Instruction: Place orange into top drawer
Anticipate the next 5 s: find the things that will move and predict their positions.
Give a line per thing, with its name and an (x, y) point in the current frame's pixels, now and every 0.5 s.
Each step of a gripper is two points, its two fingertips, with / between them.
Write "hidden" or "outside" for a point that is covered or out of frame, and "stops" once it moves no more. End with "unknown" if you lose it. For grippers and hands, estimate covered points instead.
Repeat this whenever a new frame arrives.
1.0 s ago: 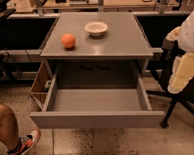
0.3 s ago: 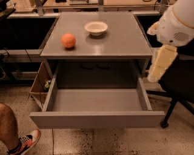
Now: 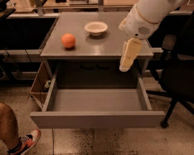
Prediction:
orange: (69, 41) (69, 41) (69, 41) (69, 41) (69, 41) (68, 41) (68, 41) (67, 41) (69, 42) (80, 47) (88, 62)
robot gripper: (124, 70)/(119, 28) (96, 67)/(95, 27) (89, 68)/(85, 28) (84, 61)/(84, 27) (77, 54)/(81, 25) (72, 50)/(79, 26) (68, 49)/(73, 30) (63, 49)/(68, 34) (64, 49)/(67, 36) (76, 56)/(77, 40) (85, 72)/(84, 54)

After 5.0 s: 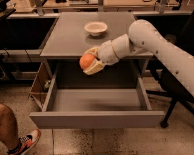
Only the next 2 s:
orange: (88, 62) (92, 82) (99, 89) (101, 88) (101, 88)
robot gripper: (85, 72)/(84, 54) (90, 91)/(88, 75) (95, 97)/(96, 83) (98, 96)/(99, 82) (98, 97)/(99, 82)

